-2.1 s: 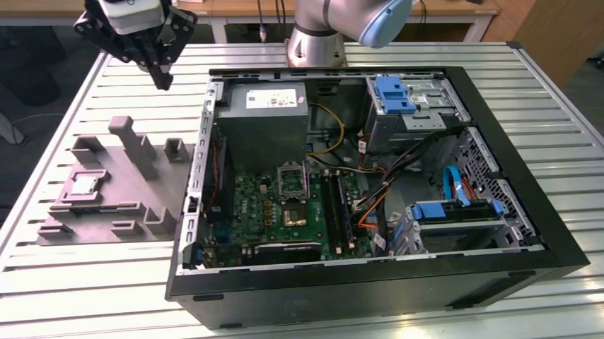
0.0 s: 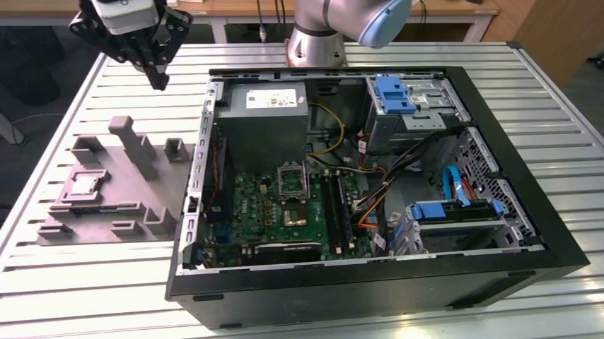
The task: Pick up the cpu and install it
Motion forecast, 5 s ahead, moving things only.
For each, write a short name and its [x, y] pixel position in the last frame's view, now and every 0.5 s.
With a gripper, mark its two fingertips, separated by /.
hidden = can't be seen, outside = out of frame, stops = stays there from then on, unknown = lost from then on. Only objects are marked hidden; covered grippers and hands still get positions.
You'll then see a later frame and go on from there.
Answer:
gripper: [163, 93]/[162, 93] [162, 93]/[161, 93] [161, 93]/[161, 93] [160, 93]/[160, 93] [159, 93]/[159, 93] [156, 93]/[155, 93] [155, 93]/[154, 93] [154, 93]/[153, 93] [152, 94]/[152, 94] stops

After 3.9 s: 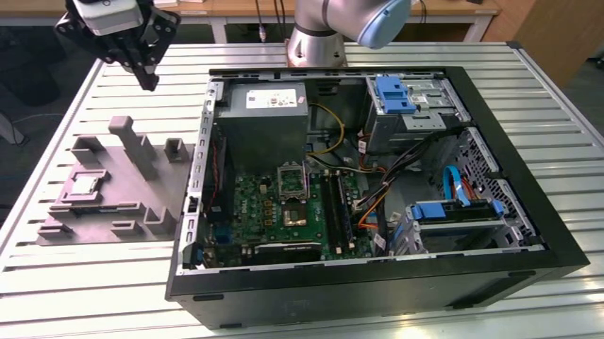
gripper: [153, 93]/[152, 93] [151, 94]/[150, 94] [149, 94]/[148, 94] [148, 94]/[148, 94] [148, 94]/[147, 94] [146, 94]/[145, 94] [144, 94]/[144, 94] [143, 94]/[142, 94] [140, 94]/[140, 94] [137, 95]/[137, 95] [134, 95]/[133, 95]

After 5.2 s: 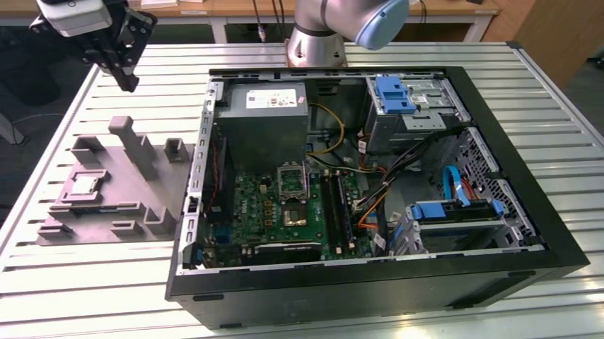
gripper: [132, 95]/[132, 95] [128, 96]/[127, 96] [124, 96]/[124, 96] [121, 96]/[121, 96] [119, 97]/[118, 97] [116, 97]/[116, 97] [114, 97]/[113, 97] [112, 98]/[111, 98] [109, 98]/[109, 98] stops

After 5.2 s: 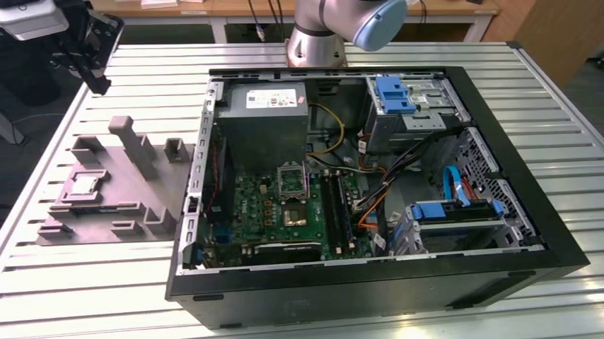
gripper: [104, 98]/[104, 98] [102, 99]/[101, 99] [99, 99]/[99, 99] [97, 99]/[97, 99] [95, 99]/[94, 99] [93, 100]/[92, 100] [91, 100]/[90, 100] [88, 100]/[88, 100] [86, 100]/[86, 100] [84, 101]/[83, 101] [81, 101]/[81, 101]

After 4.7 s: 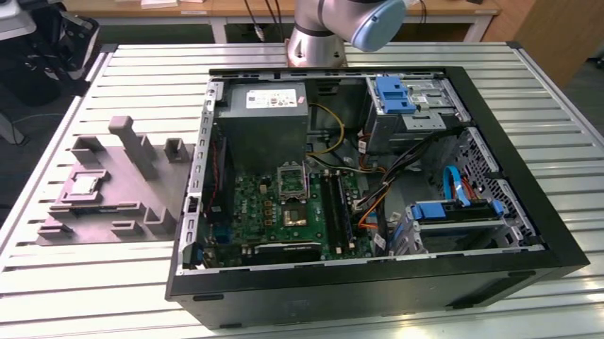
gripper: [83, 101]/[82, 101] [80, 101]/[80, 101] [78, 101]/[77, 101] [75, 102]/[75, 102] [73, 102]/[73, 102] [73, 102]/[72, 102] [72, 102]/[72, 102] [70, 102]/[70, 102] [66, 102]/[66, 102] [63, 102]/[63, 102] [60, 103]/[59, 103]

